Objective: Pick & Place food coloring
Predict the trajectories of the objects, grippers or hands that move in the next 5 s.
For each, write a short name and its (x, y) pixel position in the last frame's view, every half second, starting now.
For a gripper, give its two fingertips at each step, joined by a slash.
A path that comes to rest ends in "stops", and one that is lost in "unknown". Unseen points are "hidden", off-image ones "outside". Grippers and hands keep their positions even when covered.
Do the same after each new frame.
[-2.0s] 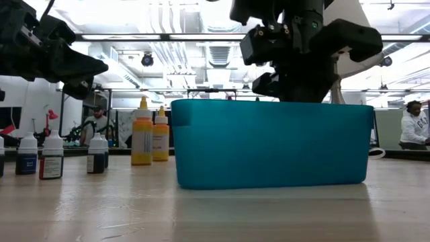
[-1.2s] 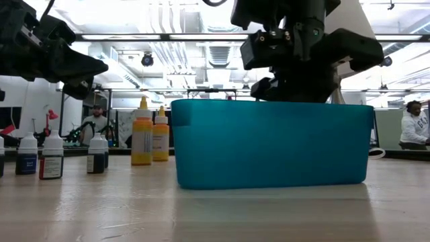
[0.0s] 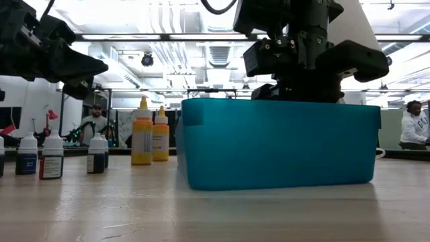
robot's right gripper: (302, 145)/(293, 145) (306, 144)/(294, 145) (300, 127)/(288, 129) (271, 78)/(260, 83) (242, 52)/(231, 61) (239, 49)/(228, 59) (249, 50)/(244, 57) (279, 62)/(277, 65) (281, 68)/(280, 69) (280, 69)/(280, 69) (276, 64)/(276, 64)

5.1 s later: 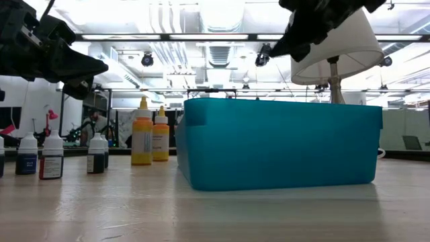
robot's right gripper: (271, 55)/(271, 55) (288, 46)/(288, 46) (300, 47)/(300, 47) (312, 54)/(312, 54) (315, 68)/(315, 68) (317, 75)/(317, 75) (317, 71)/(317, 71) (318, 63)/(318, 63) (333, 53)/(333, 53) (343, 57)/(343, 57) (349, 53)/(349, 53)

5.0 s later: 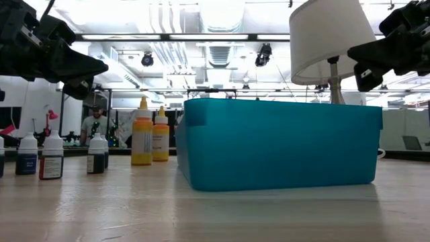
robot's left gripper: (105, 76)/(105, 76) (105, 76)/(105, 76) (105, 76)/(105, 76) (105, 76)/(105, 76) (105, 72)/(105, 72) (107, 60)/(107, 60) (108, 11)/(108, 11) outside outside outside outside

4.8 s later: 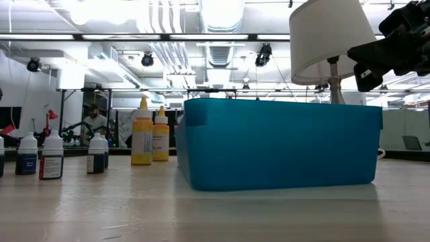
robot's left gripper: outside (169, 2)/outside (170, 15)/(174, 9) (168, 21)/(172, 16) (175, 47)/(179, 44) (174, 73)/(177, 70) (163, 81)/(164, 77) (164, 97)/(163, 95) (166, 113)/(164, 111) (168, 122)/(166, 119) (168, 125)/(166, 124)

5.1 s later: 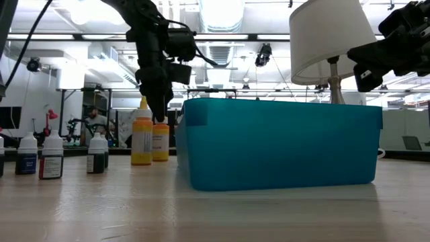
yellow food coloring bottle: (161, 136) (161, 136) (158, 129) (169, 102) (178, 82) (190, 74) (195, 97) (197, 119) (199, 128) (201, 132) hidden
robot's left gripper: (168, 125)/(167, 124) (168, 125)/(167, 124) (166, 119)/(165, 118) (173, 91)/(173, 89) (180, 71)/(180, 68) (190, 60)/(189, 55) (202, 81)/(200, 77) (204, 105)/(204, 102) (209, 112)/(208, 110) (211, 115)/(210, 114) (211, 116)/(210, 114)

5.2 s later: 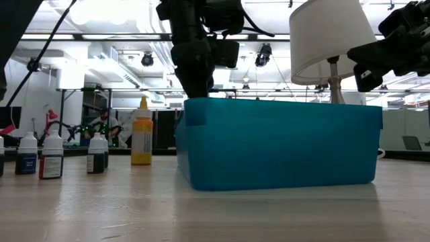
yellow food coloring bottle: (142, 134) (142, 134) (142, 134) (142, 134) (142, 134) (142, 134) (142, 134) (142, 134) (142, 134) (147, 121) (155, 97)
robot's left gripper: (211, 116)/(210, 114) (211, 116)/(210, 113) (202, 101)/(200, 97) (181, 79)/(178, 72) (156, 87)/(149, 80) (148, 106)/(138, 103) (154, 112)/(144, 110) (156, 121)/(147, 120) (160, 126)/(152, 125) (156, 126)/(152, 126) (164, 99)/(160, 97)

